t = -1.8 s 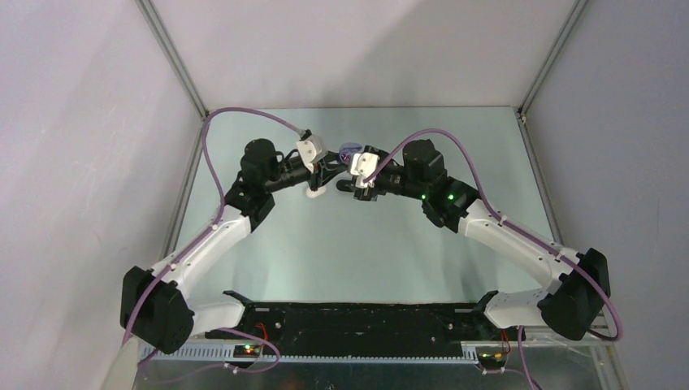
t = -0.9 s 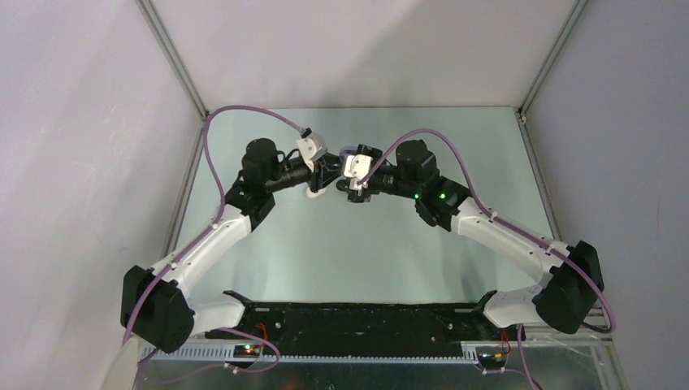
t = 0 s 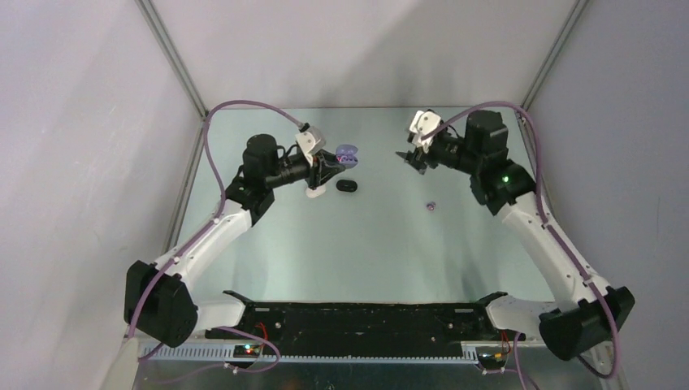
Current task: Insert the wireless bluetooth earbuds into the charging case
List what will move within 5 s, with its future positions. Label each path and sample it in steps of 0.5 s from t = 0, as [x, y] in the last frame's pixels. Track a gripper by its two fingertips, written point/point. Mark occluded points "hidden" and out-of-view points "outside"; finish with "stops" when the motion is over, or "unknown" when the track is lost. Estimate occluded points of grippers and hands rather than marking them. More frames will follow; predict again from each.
purple charging case: [347, 156] [338, 156] [334, 154] [331, 152] [331, 151] [330, 150] [330, 150] [329, 149] [328, 151] stops
purple earbud: [431, 206] [431, 206] [431, 206] [431, 206] [431, 206] [428, 208] [421, 216] [415, 222] hidden hidden hidden
robot's left gripper: [341, 160]/[345, 166] [333, 160]/[337, 166] [327, 155]/[332, 162] [326, 157]/[331, 163] [325, 156]/[330, 162] [324, 155]/[329, 161] [324, 154]/[329, 160] [324, 154]/[329, 159] [322, 155]/[327, 161] stops
robot's right gripper: [396, 152]/[406, 129] [417, 187]/[419, 181] [432, 191]/[434, 186] [425, 192]/[433, 187] [418, 202]/[426, 198] [424, 205]/[430, 203] [429, 210]/[432, 209] [406, 227]/[406, 226] [416, 228]/[412, 220] [414, 232]/[412, 229] [414, 240]/[413, 237]

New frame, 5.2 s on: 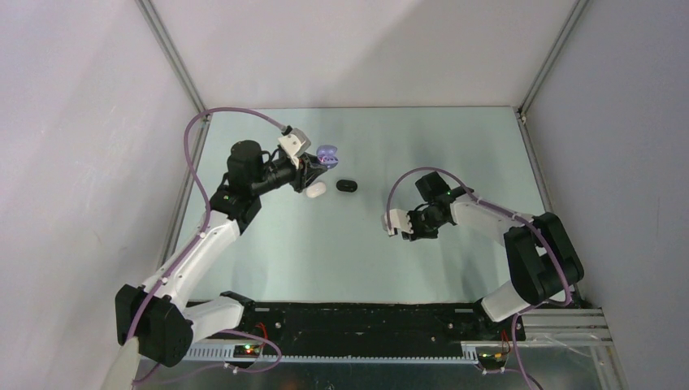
robot's right gripper: [414, 238]/[413, 235] [414, 236]/[413, 232] [411, 227]/[411, 227] [404, 210]/[404, 210] [401, 223]/[401, 223] [404, 226]/[404, 226] [404, 219]/[406, 218] [407, 216]/[408, 214] [413, 228]/[412, 224] stops

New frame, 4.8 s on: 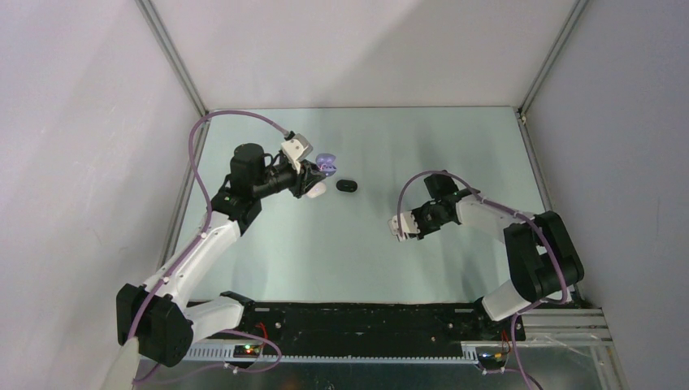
purple charging case: [326, 164] [325, 164] [324, 164] [323, 163] [325, 168] [341, 180] [349, 186] stops
purple earbud: hidden hidden hidden hidden [389, 181] [373, 187] [362, 191] [360, 193] stops
robot's left gripper: [320, 168]/[325, 174] [320, 168]/[324, 173] [319, 168]/[324, 173] [318, 167]/[323, 172] [318, 170]/[323, 175] [336, 184]/[338, 190] [345, 185]/[345, 192] stops
robot's right gripper: [413, 228]/[412, 225] [412, 226]/[410, 222] [412, 223]/[410, 219] [405, 204]/[405, 204] [395, 191]/[395, 191] [374, 187]/[374, 187] [362, 190]/[362, 190] [360, 191]/[360, 191] stops

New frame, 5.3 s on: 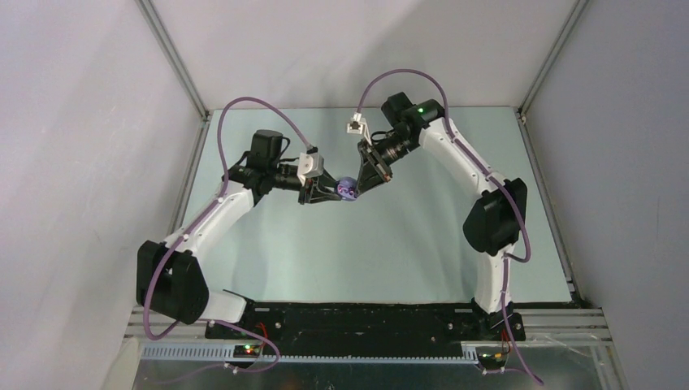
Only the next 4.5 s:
purple charging case: [347, 189] [347, 188] [348, 183] [351, 173] [351, 165] [347, 167] [343, 193] [340, 209] [336, 209] [334, 209]
purple earbud: [354, 193] [353, 193] [353, 188] [355, 178] [355, 170] hidden hidden hidden hidden hidden
robot's left gripper: [343, 190]/[342, 197] [343, 190]/[342, 197] [343, 189]/[343, 197] [346, 170]/[346, 177] [345, 167]/[346, 173] [341, 165]/[344, 169] [337, 210]/[340, 212] [335, 210]/[340, 211] [301, 185]/[321, 192] [261, 121]/[291, 132]
robot's right gripper: [356, 193]/[356, 193] [354, 195]/[354, 195] [355, 183]/[355, 180] [373, 174]/[378, 154] [354, 190]/[354, 163] [371, 181]/[386, 154] [404, 173]/[426, 159] [403, 177]/[425, 165] [410, 172]/[435, 161] [414, 130]/[446, 123]

